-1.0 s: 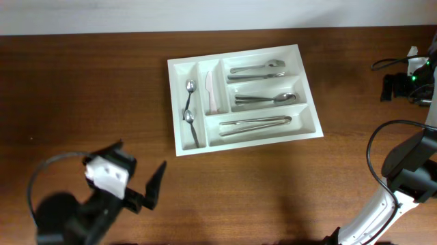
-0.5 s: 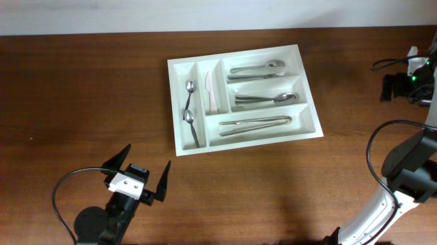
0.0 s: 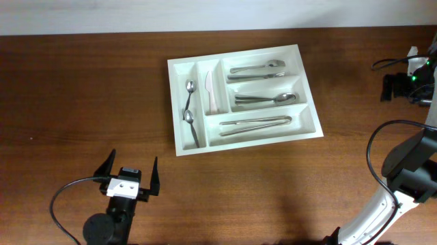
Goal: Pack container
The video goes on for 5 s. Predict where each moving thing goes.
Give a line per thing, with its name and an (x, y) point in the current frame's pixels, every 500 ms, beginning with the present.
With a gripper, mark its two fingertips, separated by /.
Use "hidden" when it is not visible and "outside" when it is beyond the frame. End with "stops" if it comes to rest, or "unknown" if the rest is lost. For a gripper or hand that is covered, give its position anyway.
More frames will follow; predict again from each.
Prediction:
robot's right gripper: (383, 99)/(418, 104) (383, 99)/(418, 104) (383, 99)/(418, 104) (383, 99)/(418, 104) (383, 98)/(418, 103) (409, 43)/outside (359, 73)/(410, 69) (340, 138)/(396, 131) (323, 144)/(371, 136) (306, 147)/(345, 139) (300, 153)/(336, 145)

